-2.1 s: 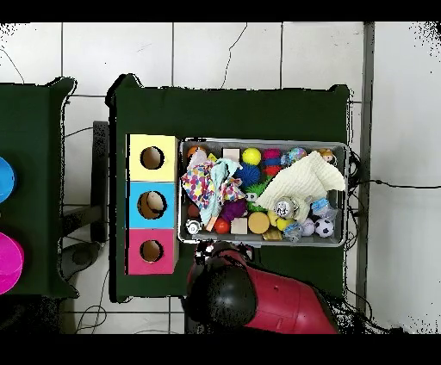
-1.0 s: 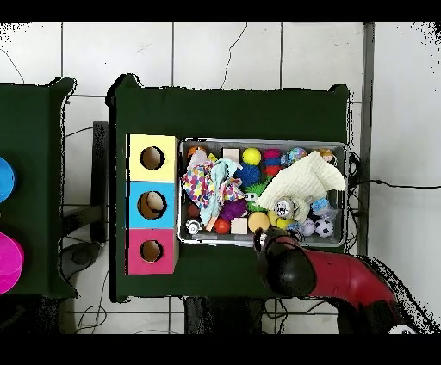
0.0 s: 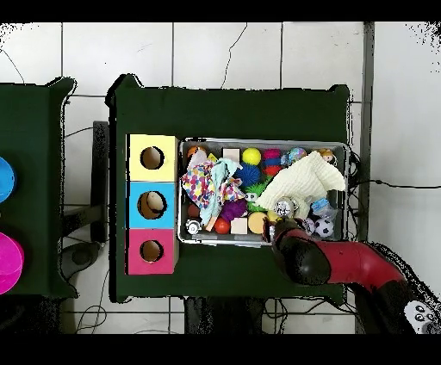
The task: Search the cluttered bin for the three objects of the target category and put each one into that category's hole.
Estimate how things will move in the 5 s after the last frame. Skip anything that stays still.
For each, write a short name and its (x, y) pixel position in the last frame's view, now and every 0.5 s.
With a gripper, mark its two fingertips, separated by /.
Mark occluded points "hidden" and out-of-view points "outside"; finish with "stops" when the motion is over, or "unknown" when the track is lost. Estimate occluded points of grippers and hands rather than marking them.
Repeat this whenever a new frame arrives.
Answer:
silver alarm clock in plastic wrap: (285, 207) (285, 207) (285, 207) (287, 208) (288, 209) (284, 211) (276, 215) (265, 221) (251, 224) (245, 223) (256, 220)
gripper: (272, 218)/(285, 216) (275, 205)/(289, 202) (283, 199)/(296, 195) (288, 198)/(301, 194) (286, 201)/(299, 197) (282, 202)/(294, 199) (277, 204)/(290, 201) (255, 213)/(268, 211) (235, 215)/(247, 213) (226, 209)/(238, 205) (241, 202)/(254, 199)

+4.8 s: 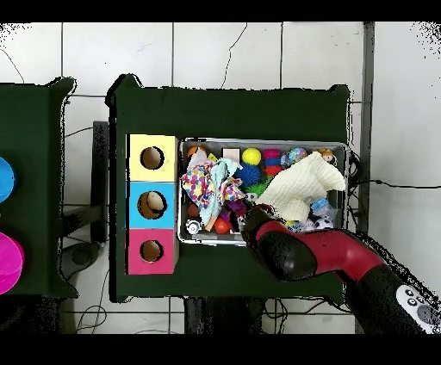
silver alarm clock in plastic wrap: (250, 219) (265, 222) (273, 227) stops
gripper: (233, 203)/(247, 199) (253, 206)/(266, 202) (268, 213)/(282, 210) (276, 223)/(289, 220) (282, 232)/(295, 229) (288, 234)/(301, 230) (293, 233)/(306, 230) (291, 228)/(304, 225) (290, 222)/(302, 219) stops

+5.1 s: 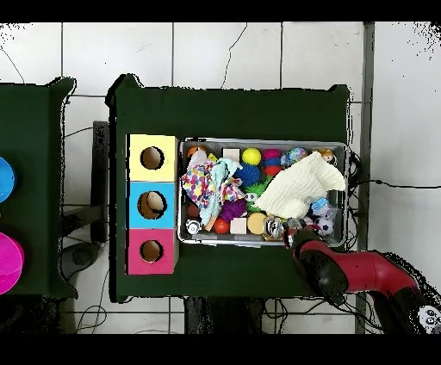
small blue clock in plastic wrap: (294, 226) (298, 226) (307, 222) (305, 208) (296, 199) (267, 198) (257, 203) (254, 205) (262, 208) (271, 209) (286, 210)
gripper: (290, 223)/(302, 220) (293, 222)/(305, 220) (302, 219)/(312, 217) (302, 198)/(312, 197) (292, 177)/(294, 177) (260, 177)/(260, 177) (244, 184)/(244, 184) (249, 185)/(249, 185) (250, 190)/(265, 187) (263, 192)/(278, 189) (284, 198)/(298, 195)

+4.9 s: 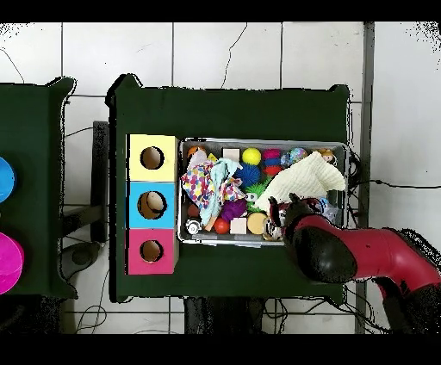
gripper: (281, 197)/(296, 194) (291, 207)/(305, 204) (282, 211)/(295, 207) (273, 208)/(286, 204) (284, 208)/(297, 205) (294, 209)/(307, 206) (286, 210)/(298, 207) (285, 210)/(298, 207) (285, 209)/(297, 208) (284, 210)/(297, 208) (284, 212)/(296, 211)

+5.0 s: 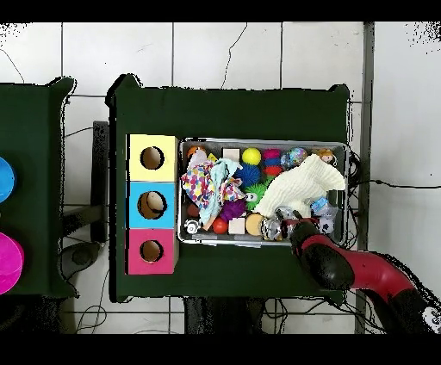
silver alarm clock in plastic wrap: (271, 229) (267, 229) (247, 231) (229, 233) (227, 233) (228, 232) (228, 232) (232, 232) stops
small blue clock in plastic wrap: (284, 215) (280, 217) (264, 221) (249, 225) (248, 226) (248, 226) (249, 226) (257, 218) (259, 203) (257, 196) (255, 194)
gripper: (284, 212)/(296, 211) (281, 214)/(293, 214) (273, 216)/(284, 215) (250, 225)/(261, 223) (248, 225)/(259, 223) (249, 225)/(259, 222) (249, 225)/(259, 222) (258, 216)/(267, 213) (267, 203)/(274, 200) (267, 186)/(267, 186) (262, 182)/(262, 182)

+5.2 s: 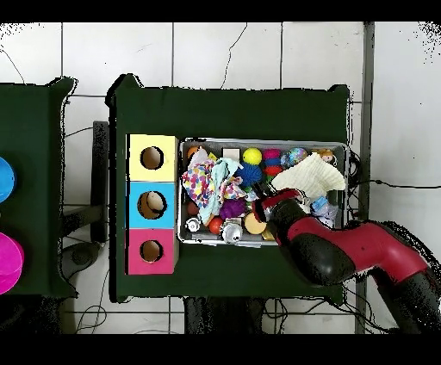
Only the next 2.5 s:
gripper: (263, 182)/(263, 182) (262, 182)/(262, 182) (263, 182)/(263, 182) (264, 183)/(277, 178) (268, 178)/(283, 172) (273, 170)/(286, 163)

